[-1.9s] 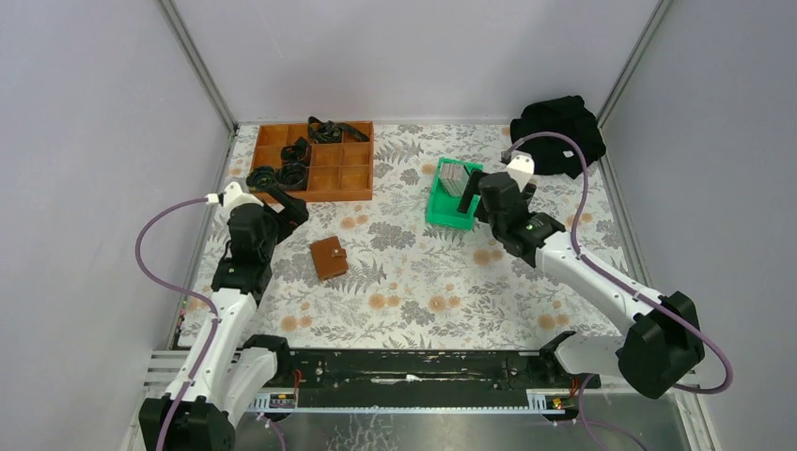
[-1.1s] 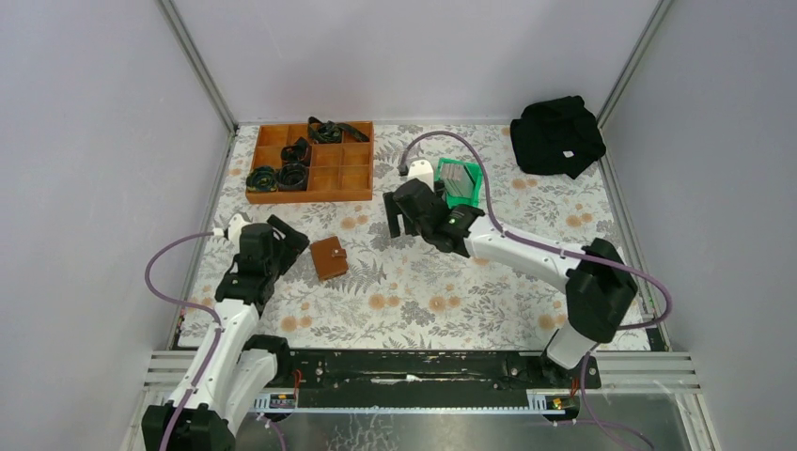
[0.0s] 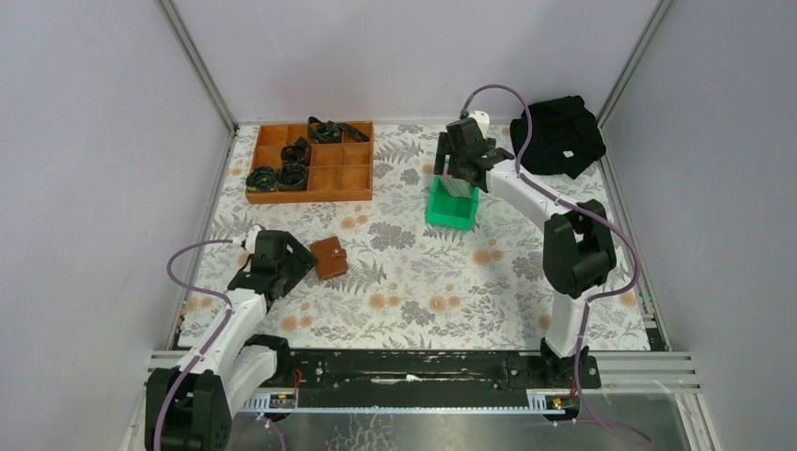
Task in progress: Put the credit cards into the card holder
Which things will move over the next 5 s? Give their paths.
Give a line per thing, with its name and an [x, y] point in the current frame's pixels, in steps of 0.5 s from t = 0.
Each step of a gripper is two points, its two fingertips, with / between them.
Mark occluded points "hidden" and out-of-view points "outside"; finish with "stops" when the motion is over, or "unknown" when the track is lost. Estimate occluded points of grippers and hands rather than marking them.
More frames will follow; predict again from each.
brown leather card holder: [329, 258] [329, 258] [332, 257] [358, 247] [369, 240] stops
white credit card: hidden hidden hidden hidden hidden hidden hidden [466, 177] hidden [433, 211] [408, 227]
robot's left gripper: [297, 277]/[316, 258] [299, 277]/[306, 269] [305, 266]/[310, 262] [338, 259]/[343, 256] [347, 253]/[352, 250] [347, 252]/[352, 250] [347, 252]/[352, 250] [345, 251]/[351, 248] [331, 250]/[352, 239] [351, 251]/[369, 240] [374, 243]/[386, 236]
robot's right gripper: [443, 166]/[474, 170] [446, 163]/[474, 167] [446, 165]/[472, 169] [447, 167]/[468, 171] [453, 169]/[465, 171] [458, 170]/[462, 170] [459, 171]/[462, 171] [468, 171]/[468, 171] [484, 168]/[484, 168] [445, 199]/[445, 199] [415, 219]/[415, 219]

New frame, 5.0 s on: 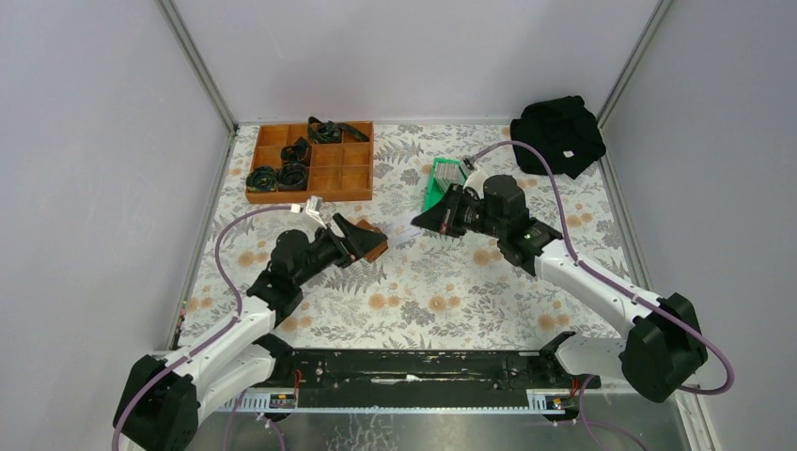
white credit card: [406, 228] [394, 238] [394, 241] [402, 259] [409, 273] [412, 281] [415, 283] [417, 282] [407, 273] [379, 250] [377, 231]
robot's left gripper: [375, 244]/[387, 236] [385, 237]/[390, 233] [388, 235]/[388, 235] [403, 256]/[403, 256] [410, 266]/[410, 266] [414, 272]/[414, 272] [417, 273]/[417, 273] [418, 271]/[418, 271] [381, 233]/[389, 227] [337, 250]/[340, 248] [335, 261]/[336, 260]
robot's right gripper: [414, 220]/[414, 220] [404, 227]/[404, 227] [403, 230]/[403, 230] [428, 201]/[438, 200] [434, 252]/[440, 249] [427, 270]/[430, 267] [420, 275]/[424, 272] [419, 277]/[419, 277] [415, 267]/[415, 267] [383, 250]/[383, 250] [385, 232]/[385, 232]

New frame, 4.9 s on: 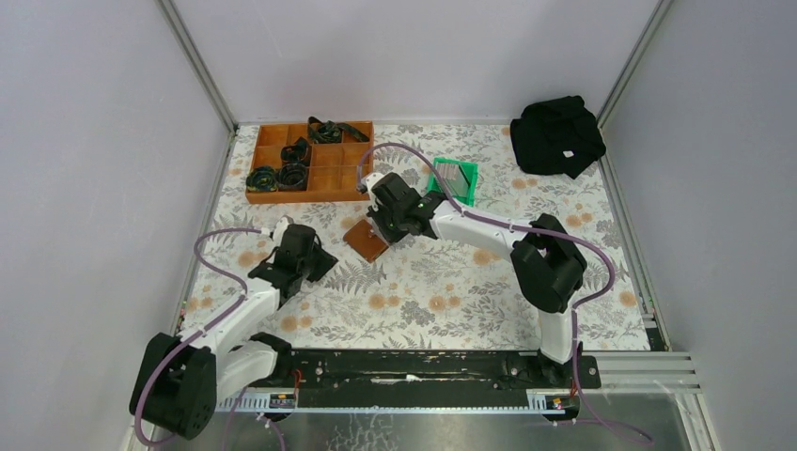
robot's left gripper: [334, 260]/[336, 259] [340, 252]/[342, 250] [344, 249]/[346, 247] [346, 246]/[348, 244] [346, 247]/[348, 245] [346, 249]/[348, 247] [346, 249]/[348, 247] [347, 246]/[350, 245] [350, 244]/[352, 242] stops

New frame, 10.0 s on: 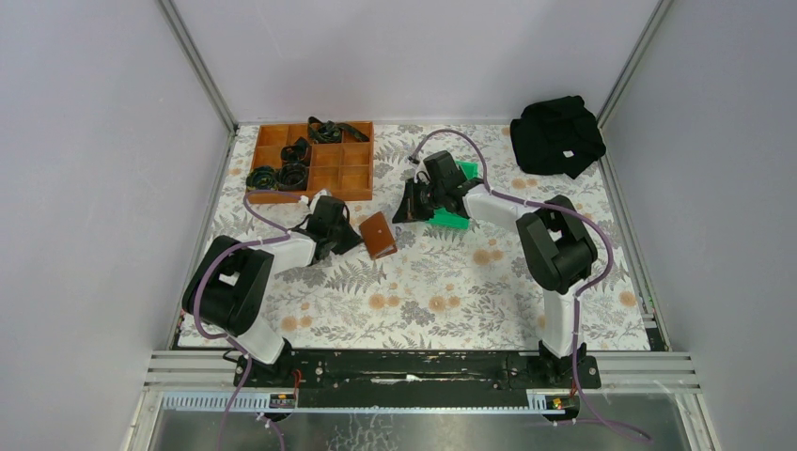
robot's left gripper: [359, 240]/[361, 240] [359, 241]/[361, 240] [361, 241]/[362, 240] [362, 242]/[363, 241] [363, 243]/[364, 242] [364, 245]/[366, 244] [368, 248]/[369, 248] [372, 252]/[373, 252] [364, 271]/[366, 270] [343, 275]/[346, 272] [334, 265]/[345, 253]
robot's right gripper: [395, 220]/[395, 220] [396, 223]/[396, 223] [395, 224]/[395, 224] [392, 225]/[392, 225] [394, 222]/[394, 222] [395, 229]/[395, 229] [386, 237]/[386, 237] [379, 241]/[379, 241] [379, 251]/[379, 251] [378, 252]/[378, 252] [384, 256]/[384, 256]

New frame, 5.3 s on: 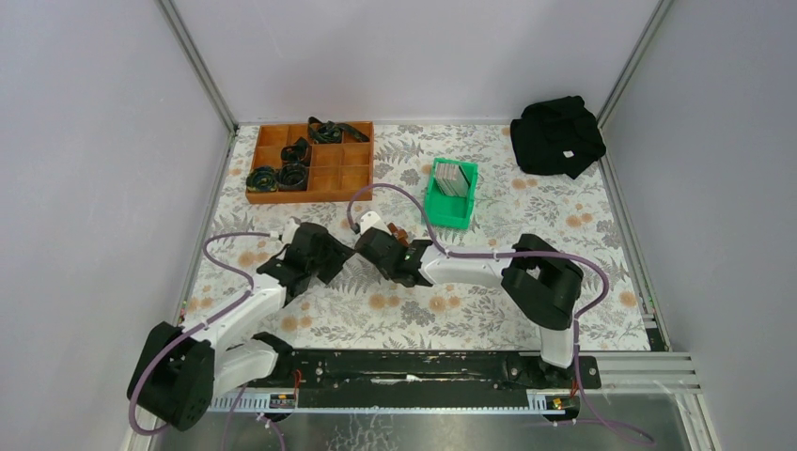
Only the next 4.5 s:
robot's left gripper: [343, 264]/[354, 250] [351, 248]/[361, 233] [360, 242]/[371, 228] [363, 251]/[369, 243] [360, 253]/[365, 246] [363, 258]/[368, 252] [368, 261]/[374, 255] stops
robot's right gripper: [390, 259]/[390, 259] [393, 261]/[393, 261] [393, 261]/[393, 261] [393, 261]/[393, 261] [395, 258]/[395, 258] [395, 257]/[395, 257] [396, 255]/[396, 255] [399, 246]/[399, 246] [403, 235]/[403, 235] [403, 230]/[403, 230]

